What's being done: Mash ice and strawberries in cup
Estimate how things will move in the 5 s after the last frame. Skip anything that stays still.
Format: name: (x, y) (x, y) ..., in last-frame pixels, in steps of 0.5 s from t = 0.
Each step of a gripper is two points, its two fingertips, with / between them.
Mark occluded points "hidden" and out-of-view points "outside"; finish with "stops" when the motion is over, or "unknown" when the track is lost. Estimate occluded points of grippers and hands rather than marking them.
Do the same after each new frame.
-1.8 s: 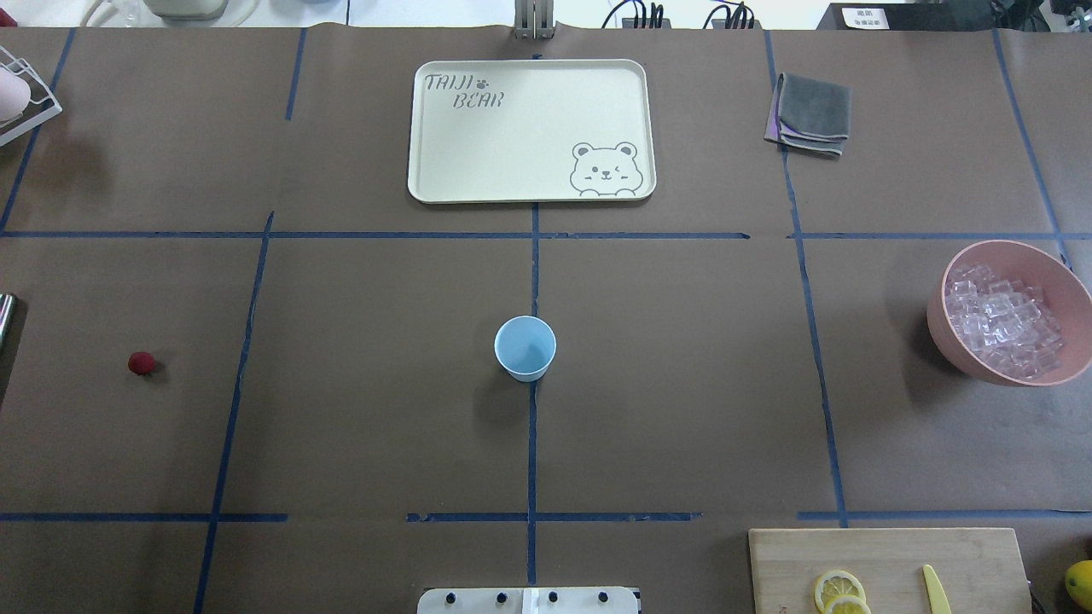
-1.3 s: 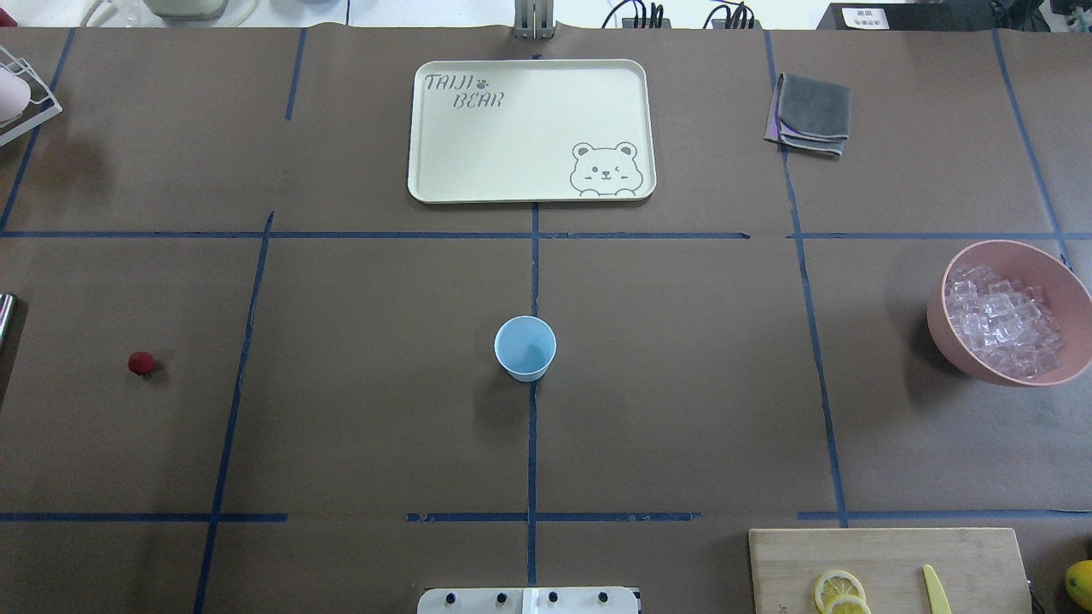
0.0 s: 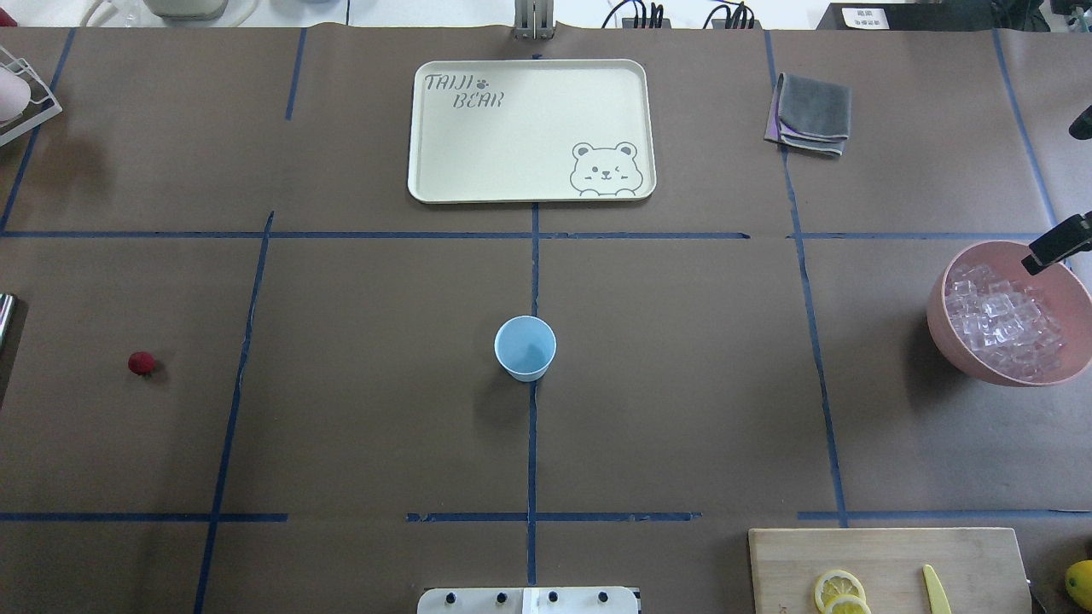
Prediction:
clear ice cube: (986, 312) (986, 312) (986, 312) (986, 312) (986, 312) (986, 312) (986, 312) (987, 312) (972, 251) (890, 207) (707, 243)
robot's right gripper: (1028, 269)/(1089, 247) (996, 267)/(1056, 248) (968, 269)/(1026, 252) (969, 295)/(1020, 280) (979, 305)/(1019, 293) (978, 308)/(1016, 296) (977, 311)/(1009, 301) (986, 312)/(1002, 307) (987, 268)/(1005, 263) (891, 188)/(911, 187) (688, 240)/(709, 241)

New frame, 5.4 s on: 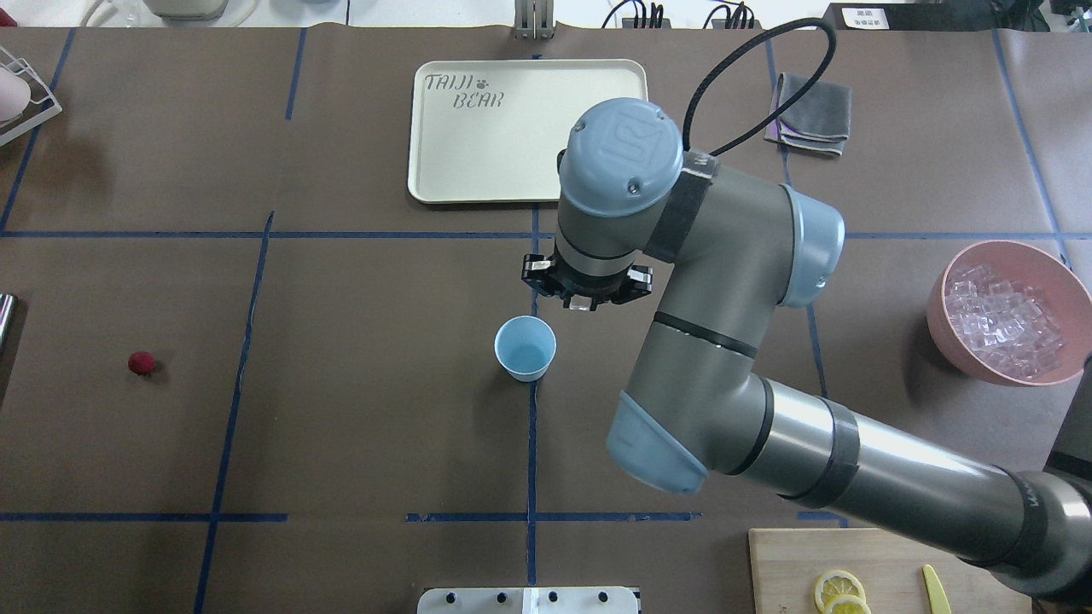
clear ice cube: (580, 304) hidden hidden (524, 354) stops
robot's right gripper: (568, 300)/(589, 303) (521, 337)/(541, 340) (506, 341)/(553, 347) (526, 295)/(596, 305) (717, 245)/(789, 244) (928, 258)/(999, 247) (997, 297)/(1061, 283) (986, 319)/(1043, 306) (985, 337)/(1034, 325) (992, 342)/(1029, 333) (999, 342)/(1018, 337)

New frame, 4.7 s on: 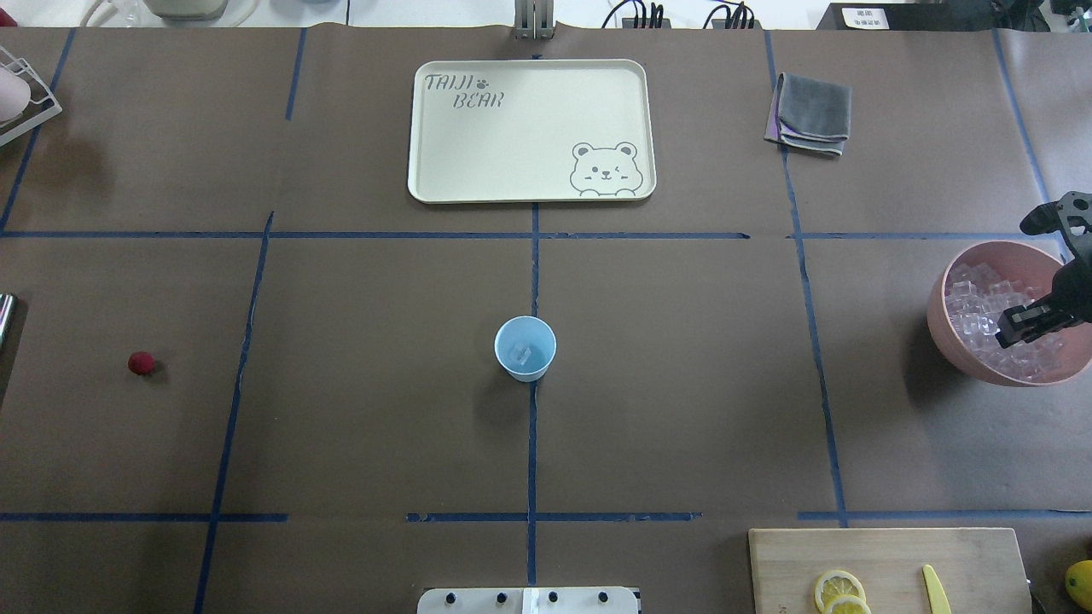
clear ice cube: (1002, 341) (997, 333) (975, 295) (794, 301) (614, 306) hidden hidden hidden hidden (529, 358) (529, 358)
robot's right gripper: (994, 343)/(1026, 335) (996, 339)/(1014, 335) (970, 290)/(989, 286) (782, 257)/(802, 255) (597, 295)/(618, 296) (521, 341)/(542, 343) (513, 349)/(542, 352) (499, 337)/(565, 343) (600, 270)/(670, 275) (827, 257)/(895, 244) (986, 304)/(1050, 279)

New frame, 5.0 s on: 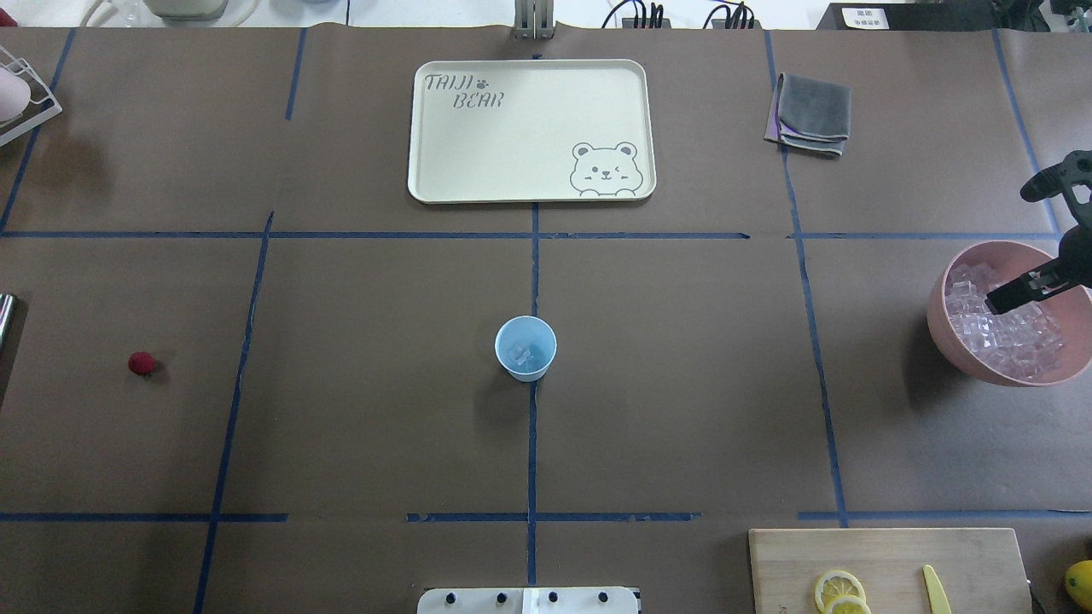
clear ice cube: (1015, 324) (1015, 324) (1015, 324) (1015, 324) (1016, 323) (1024, 314) (940, 268) (839, 243) (701, 267) hidden hidden
robot's right gripper: (990, 306)/(1053, 280) (1022, 321)/(1082, 294) (1018, 324)/(1068, 302) (1011, 328)/(1056, 308) (1015, 327)/(1041, 315) (1023, 316)/(1041, 308) (1006, 262)/(1026, 256) (796, 241)/(816, 241) (614, 291)/(636, 293) (524, 323)/(546, 326) (512, 343)/(534, 346)

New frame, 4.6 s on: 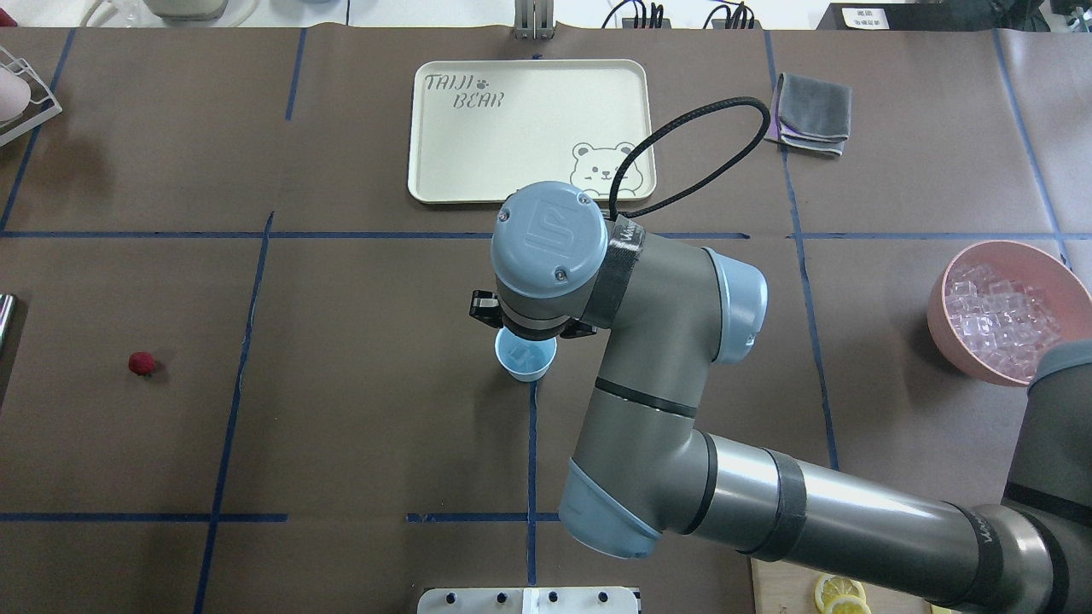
robot's left gripper: outside outside outside outside outside outside outside outside (32, 260)/(100, 272) (105, 324)/(168, 333) (107, 343)/(168, 352)
robot's right gripper: (519, 328)/(540, 331) (511, 345)/(535, 348) (492, 334)/(560, 343) (570, 247)/(640, 254) (755, 159)/(825, 153) (989, 134)/(1054, 115) outside outside stops

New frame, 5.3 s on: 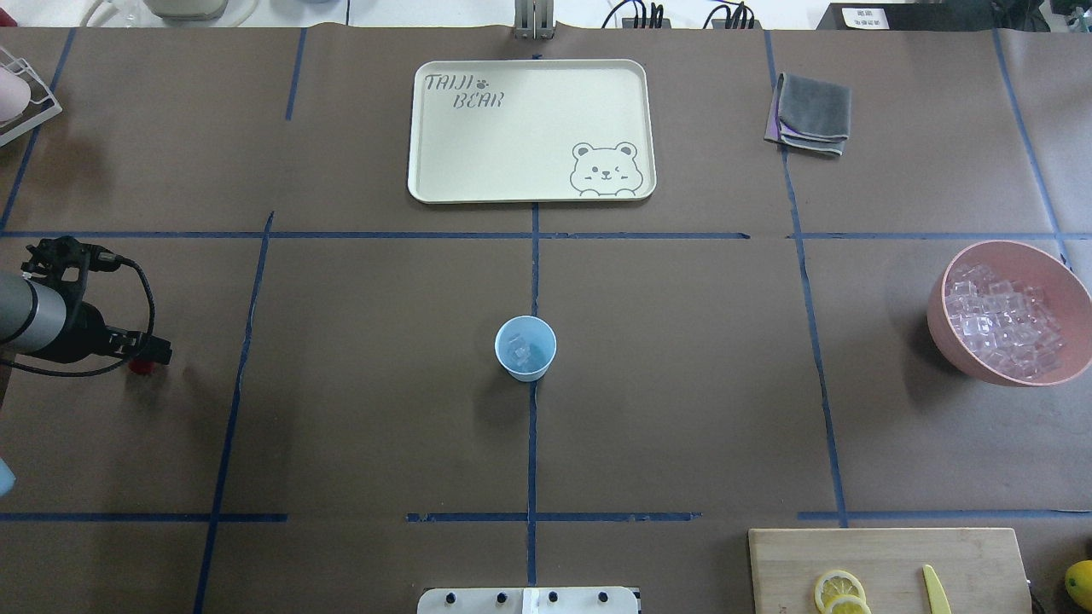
red strawberry: (142, 363) (142, 363) (163, 348) (217, 316) (284, 286) (425, 290) (517, 329) (526, 362) stops
robot's left gripper: (110, 349)/(168, 357) (135, 360)/(162, 364) (153, 351)/(174, 355) (217, 307)/(240, 311) (340, 272)/(367, 272) (472, 302)/(499, 299) (503, 322)/(529, 320) (488, 327)/(552, 322) (421, 301)/(495, 307) (189, 195)/(260, 213) outside

